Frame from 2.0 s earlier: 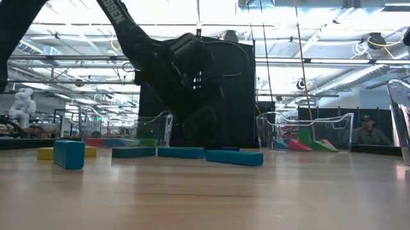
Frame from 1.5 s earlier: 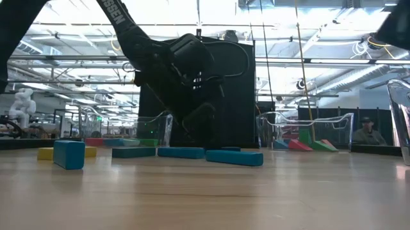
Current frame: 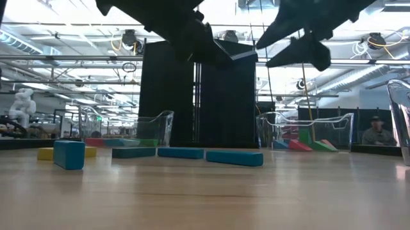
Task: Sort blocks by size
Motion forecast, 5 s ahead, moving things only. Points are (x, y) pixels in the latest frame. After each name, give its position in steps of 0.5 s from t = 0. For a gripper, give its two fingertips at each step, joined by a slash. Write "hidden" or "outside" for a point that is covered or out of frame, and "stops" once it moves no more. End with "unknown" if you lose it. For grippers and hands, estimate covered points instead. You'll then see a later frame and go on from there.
dark blue rectangular block: (236, 60) (238, 53) (239, 45) (249, 46) hidden hidden hidden hidden hidden hidden hidden
robot's left gripper: (231, 60)/(233, 63) (236, 39)/(237, 43) (234, 41)/(235, 46) (231, 45)/(233, 54) (229, 48)/(231, 57) (229, 51)/(232, 59) (229, 51)/(232, 58) (228, 53)/(230, 61) (215, 74)/(214, 84) (169, 113)/(168, 121) (142, 128)/(147, 132)
robot's right gripper: (257, 48)/(266, 65) (236, 39)/(244, 59) (239, 44)/(240, 48) (257, 41)/(258, 45) (308, 40)/(308, 45) (403, 34)/(400, 40) outside outside outside (393, 44)/(390, 54) (334, 6)/(332, 16)

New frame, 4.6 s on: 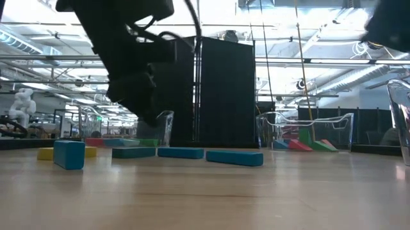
dark teal rectangular block: (134, 153) (134, 153) (134, 153) (135, 153) (140, 153) (142, 153) (145, 153) (147, 153) (149, 154) (157, 138) (184, 110)
blue rectangular block: (181, 153) (181, 153) (181, 153) (181, 153) (185, 153) (188, 153) (191, 153) (194, 154) (197, 154) stops
robot's left gripper: (155, 118)/(157, 125) (139, 130)/(145, 134) (135, 142)/(145, 147) (132, 155)/(138, 163) (135, 155)/(136, 159) (141, 150)/(141, 155) (147, 150)/(147, 154) (147, 151)/(147, 155) (149, 153)/(149, 157) (152, 149)/(148, 151) (187, 111)/(184, 107)
robot's right gripper: (368, 30)/(365, 40) (333, 8)/(331, 18) (332, 19)/(330, 28) (328, 16)/(327, 24) (312, 51)/(312, 55) (303, 85)/(304, 87) (288, 72)/(287, 73) (291, 75)/(287, 73) (282, 78)/(275, 74) (255, 110)/(243, 93) (231, 100)/(222, 81)

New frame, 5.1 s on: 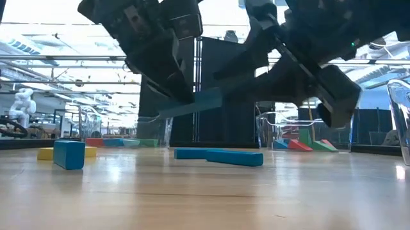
dark teal rectangular block: (190, 103) (200, 90) (215, 79) (242, 66) (313, 39) (393, 19) hidden hidden hidden hidden hidden
robot's left gripper: (192, 107)/(190, 102) (205, 94)/(202, 87) (207, 96)/(205, 90) (198, 85)/(196, 79) (184, 100)/(182, 100) (196, 92)/(194, 91) (196, 92)/(194, 93) (188, 99)/(186, 100) (189, 105)/(186, 107) (189, 124)/(186, 130) (189, 150)/(191, 158)
robot's right gripper: (226, 96)/(218, 77) (220, 88)/(213, 72) (220, 84)/(219, 80) (248, 46)/(247, 42) (319, 16)/(316, 18) outside outside outside outside outside outside

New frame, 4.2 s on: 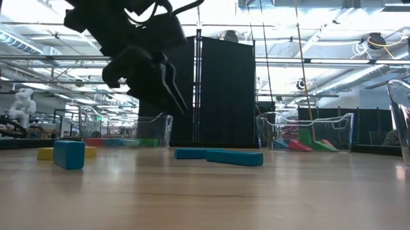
blue rectangular block: (199, 154) (200, 154) (201, 154) (201, 154) (218, 118) (230, 85) (235, 58) (236, 56) (237, 55) (240, 55) (257, 55)
robot's left gripper: (186, 112)/(182, 116) (189, 137)/(188, 145) (188, 156)/(192, 163) (191, 158)/(192, 161) (205, 130)/(207, 135) (219, 84)/(222, 90) (224, 57)/(228, 62) (225, 55)/(230, 60) (225, 54)/(229, 59) (224, 53)/(230, 59) (222, 46)/(230, 49)
robot's right gripper: outside outside outside outside/(321, 10) (309, 19)/(310, 29) (268, 23)/(270, 36) (238, 39)/(244, 65) (237, 39)/(240, 57) (239, 46)/(240, 54) (241, 48)/(242, 55) (261, 48)/(261, 54)

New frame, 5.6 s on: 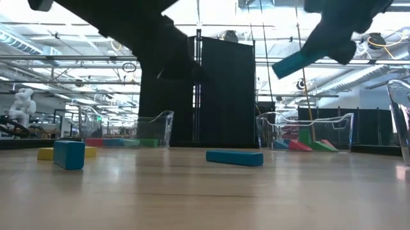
blue rectangular block: (298, 61) (343, 36) (394, 26) hidden hidden hidden hidden hidden hidden hidden hidden
yellow rectangular block: (67, 153) (67, 153) (67, 153) (67, 153) (67, 153) (67, 153) (67, 153) (67, 153) (60, 152) (52, 150) (47, 149)
robot's left gripper: (201, 70)/(210, 79) (204, 93)/(211, 101) (202, 99)/(208, 108) (202, 99)/(208, 108) (200, 100)/(207, 109) (196, 105)/(201, 115) (179, 118)/(180, 128) (105, 122)/(93, 126) (78, 132)/(87, 137) (73, 148)/(85, 152) (66, 154)/(69, 159)
robot's right gripper: (302, 54)/(302, 59) (345, 30)/(342, 37) outside outside outside outside outside outside outside/(405, 26) (400, 9)/(380, 29) (388, 8)/(371, 28)

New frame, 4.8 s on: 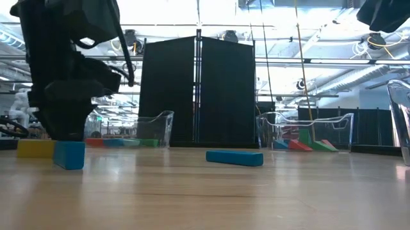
yellow rectangular block: (47, 149) (47, 149) (51, 149) (65, 145) (122, 106) (179, 68) (185, 62) (190, 57) (230, 58) (269, 59) hidden
robot's left gripper: (68, 152)/(77, 156) (61, 156)/(55, 161) (33, 152)/(17, 158) (42, 151)/(39, 152) (112, 127)/(110, 127) (167, 88)/(166, 86) (174, 82)/(173, 80) (181, 75)/(180, 73) (182, 75)/(181, 71) (178, 81)/(176, 77) (189, 98)/(189, 101)
robot's right gripper: (393, 9)/(375, 29) (387, 7)/(370, 27) (384, 8)/(368, 27) (345, 12)/(337, 28) (288, 38)/(285, 48) (231, 39)/(231, 49) (206, 40)/(207, 52) (199, 37)/(200, 48) (201, 44)/(201, 46) (240, 40)/(239, 43) (362, 17)/(357, 23)

